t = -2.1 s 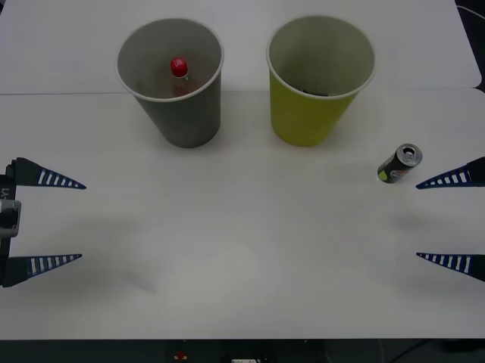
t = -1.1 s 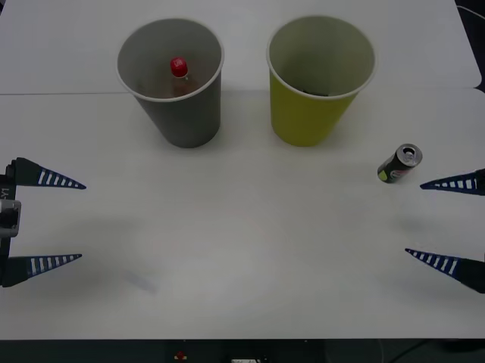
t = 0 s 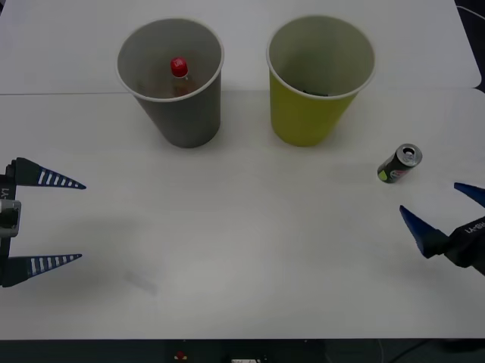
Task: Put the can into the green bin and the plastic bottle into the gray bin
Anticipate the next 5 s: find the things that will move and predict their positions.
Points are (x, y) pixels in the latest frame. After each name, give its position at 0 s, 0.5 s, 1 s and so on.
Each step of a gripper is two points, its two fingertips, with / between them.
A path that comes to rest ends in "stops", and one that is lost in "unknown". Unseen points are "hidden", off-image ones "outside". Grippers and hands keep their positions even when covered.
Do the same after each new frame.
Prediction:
black soda can: (399, 163) (399, 163) (399, 163) (399, 163) (399, 163) (399, 163) (400, 163) (402, 163) (402, 162) (406, 156) (422, 150)
robot's right gripper: (405, 208)/(455, 186) (407, 201)/(461, 188) (394, 193)/(444, 185) (391, 183)/(439, 177) (385, 171)/(432, 167) (380, 162)/(426, 159) (376, 158)/(421, 156) (391, 156)/(403, 156) (396, 155)/(399, 154) (397, 148)/(401, 147) (410, 143)/(413, 142)

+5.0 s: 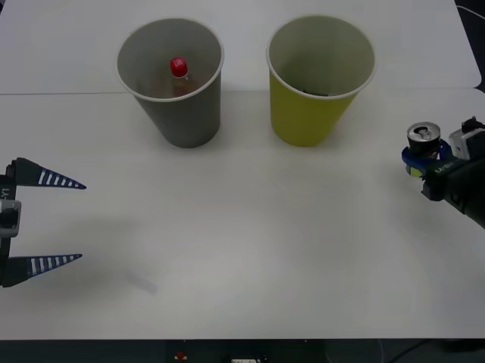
black soda can: (422, 150) (440, 143) (456, 125) (461, 95) (440, 59) (390, 41) (353, 47) (333, 66) (315, 81) (305, 79) (305, 79)
robot's right gripper: (410, 143)/(413, 142) (424, 141)/(427, 140) (440, 126)/(443, 125) (447, 92)/(450, 91) (423, 59)/(426, 57) (376, 43)/(378, 42) (326, 37)/(329, 36) (316, 40)/(328, 32) (324, 44)/(361, 18) (363, 53)/(393, 23) (407, 96)/(429, 49)

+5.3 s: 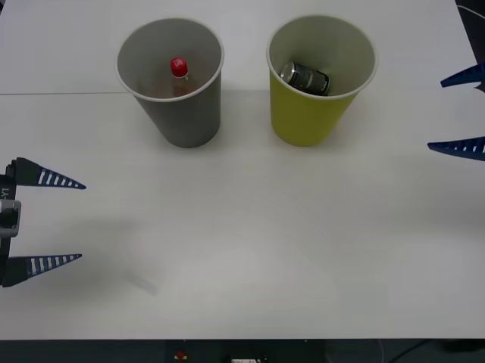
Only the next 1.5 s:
robot's right gripper: (432, 134)/(444, 79) (444, 180)/(449, 118) (437, 214)/(440, 150) (430, 240)/(433, 173)

